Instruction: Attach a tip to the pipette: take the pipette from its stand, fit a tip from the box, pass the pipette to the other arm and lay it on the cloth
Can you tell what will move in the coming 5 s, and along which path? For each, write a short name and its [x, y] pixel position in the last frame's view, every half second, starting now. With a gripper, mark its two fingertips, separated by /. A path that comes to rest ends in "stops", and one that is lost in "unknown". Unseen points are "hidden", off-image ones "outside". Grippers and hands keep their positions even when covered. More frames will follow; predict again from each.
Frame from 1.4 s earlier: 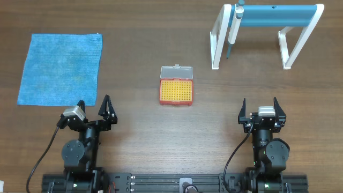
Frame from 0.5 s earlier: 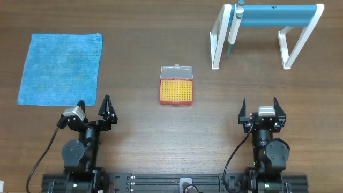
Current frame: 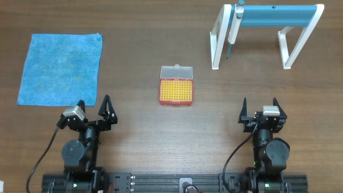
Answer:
white and blue pipette: [235, 28] [235, 28] [235, 28] [235, 28] [237, 28] [240, 28] [243, 27] [247, 26] [208, 47] [169, 68] [168, 67]
robot's right gripper: [246, 99]/[273, 100] [238, 54]/[262, 52] [230, 37]/[252, 36] [230, 35]/[253, 34] [229, 31]/[252, 31] [239, 30]/[242, 30] [240, 28]/[243, 28] [241, 30]/[244, 30] [186, 53]/[188, 51] [164, 72]/[166, 70] [164, 70]/[166, 68]

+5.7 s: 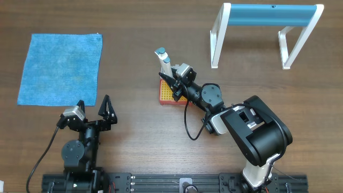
white and blue pipette: [167, 68] [167, 68] [167, 69] [168, 69] [168, 69] [170, 67] [171, 66] [170, 66] [167, 72] [163, 80] [160, 79]
yellow pipette tip: hidden hidden hidden hidden hidden hidden hidden [178, 114] [176, 122] [176, 130] [173, 128]
robot's left gripper: [82, 98]/[106, 94] [82, 98]/[106, 94] [82, 98]/[106, 94] [82, 98]/[106, 94] [82, 98]/[106, 94] [82, 98]/[106, 94] [82, 98]/[106, 94] [82, 98]/[106, 94] [129, 104]/[123, 107] [147, 66]/[146, 76] [168, 60]/[168, 61]
robot's right gripper: [163, 71]/[165, 69] [163, 71]/[165, 69] [162, 71]/[164, 69] [163, 73]/[165, 71] [164, 74]/[166, 72] [164, 73]/[166, 71] [162, 72]/[164, 69] [163, 76]/[165, 74] [162, 80]/[164, 79] [156, 92]/[158, 91] [151, 96]/[162, 88]

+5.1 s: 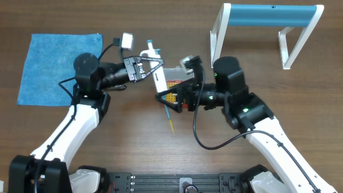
white and blue pipette: [159, 78] [51, 54] [56, 60] [59, 63] [58, 63] [56, 63] stops
yellow pipette tip: [172, 127] [73, 90] hidden hidden hidden hidden [49, 98] stops
robot's left gripper: [163, 58]/[164, 58] [45, 36]/[48, 33] [60, 50]/[64, 50] [59, 46]/[63, 46] [61, 47]/[65, 47] [49, 46]/[70, 47] [11, 15]/[45, 14] [66, 128]/[97, 129] [79, 115]/[106, 118] [90, 92]/[115, 97] [87, 95]/[112, 97]
robot's right gripper: [158, 97]/[171, 91] [194, 76]/[211, 77] [181, 77]/[199, 80] [180, 71]/[198, 75] [180, 71]/[198, 75] [180, 69]/[197, 72] [233, 82]/[261, 80] [251, 137]/[283, 133] [250, 139]/[281, 136] stops

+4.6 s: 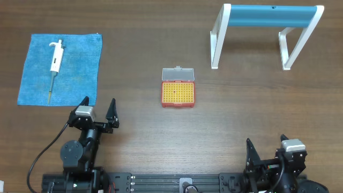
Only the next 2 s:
robot's right gripper: [250, 140]/[281, 136] [250, 140]/[280, 136] [242, 97]/[270, 96] [242, 100]/[269, 100] [242, 100]/[269, 100]

